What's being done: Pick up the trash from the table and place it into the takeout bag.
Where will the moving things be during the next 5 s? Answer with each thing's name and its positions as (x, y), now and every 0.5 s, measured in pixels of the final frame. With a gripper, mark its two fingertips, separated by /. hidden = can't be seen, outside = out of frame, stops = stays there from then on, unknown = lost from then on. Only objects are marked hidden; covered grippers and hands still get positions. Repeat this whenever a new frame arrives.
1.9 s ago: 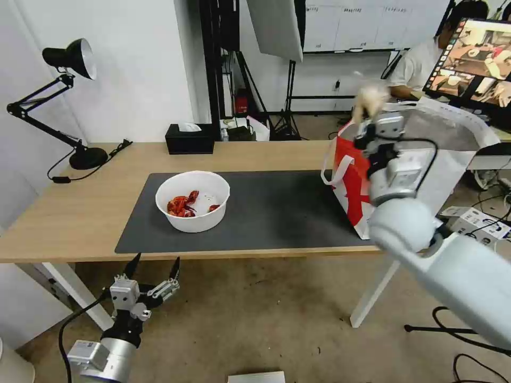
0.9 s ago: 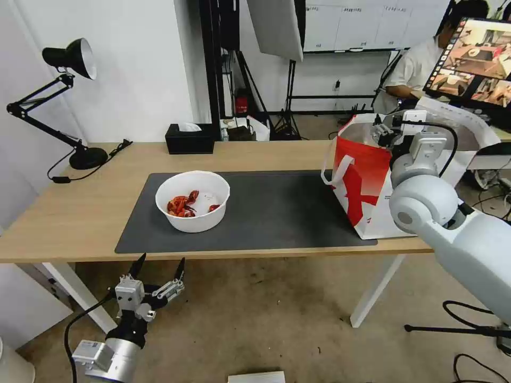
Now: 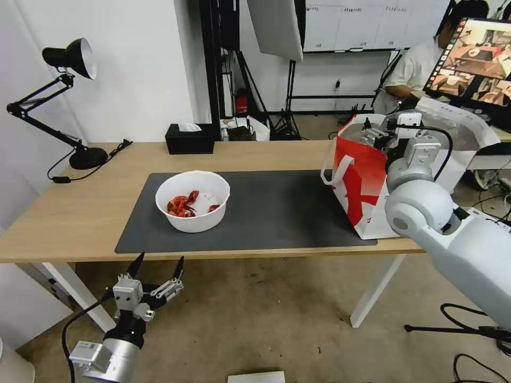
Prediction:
robot's left gripper: (143, 255)/(183, 259) (142, 255)/(183, 258) (140, 255)/(181, 258) (149, 259)/(189, 263) (150, 262)/(190, 266) (141, 246)/(181, 249) (121, 190)/(159, 192) (134, 189)/(165, 187) (131, 203)/(159, 193) (133, 206)/(160, 195) (135, 206)/(161, 194)
robot's right gripper: (413, 118)/(368, 120) (379, 126)/(337, 130) (336, 168)/(303, 179) (339, 236)/(309, 247) (343, 247)/(312, 256) stops

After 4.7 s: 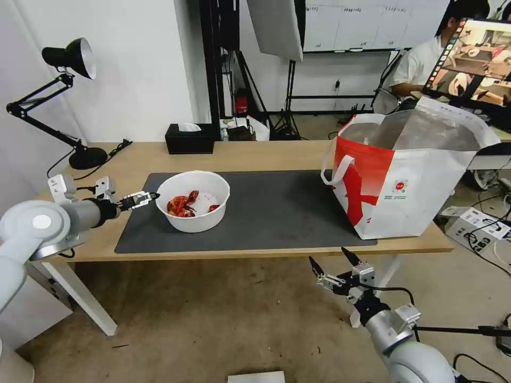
white bowl with crayfish shells: (192, 201) (192, 201) (192, 201) (192, 201) (189, 203) (199, 185) (213, 162) (248, 130) (284, 104) (334, 79) (376, 97)
robot's left gripper: (132, 205)/(159, 194) (142, 206)/(167, 194) (149, 204)/(174, 194) (155, 203)/(170, 197) (162, 202)/(163, 202) (160, 197)/(160, 197) (185, 158)/(185, 158) (216, 126)/(216, 126) (251, 100)/(252, 100) (298, 82)/(298, 82) (340, 94)/(340, 94)

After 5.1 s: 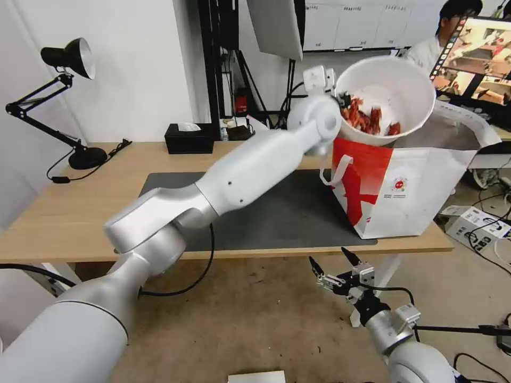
white bowl with crayfish shells: (385, 101) (382, 99) (385, 97) (397, 111) (406, 136) (406, 152) hidden hidden hidden hidden hidden
robot's left gripper: (339, 98)/(339, 98) (338, 93)/(338, 93) (342, 84)/(342, 84) (360, 96)/(360, 96) (371, 115)/(371, 116) (373, 132)/(379, 135) (367, 123)/(393, 133) (327, 101)/(363, 113) (275, 124)/(307, 134) (188, 157)/(219, 164) (122, 185)/(158, 188)

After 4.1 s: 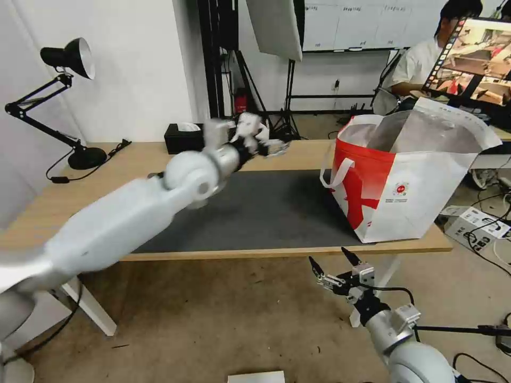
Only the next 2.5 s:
robot's left gripper: (259, 131)/(290, 140) (177, 159)/(209, 166) (116, 200)/(152, 201) (110, 247)/(148, 245) (112, 264)/(149, 262) (112, 263)/(149, 261)

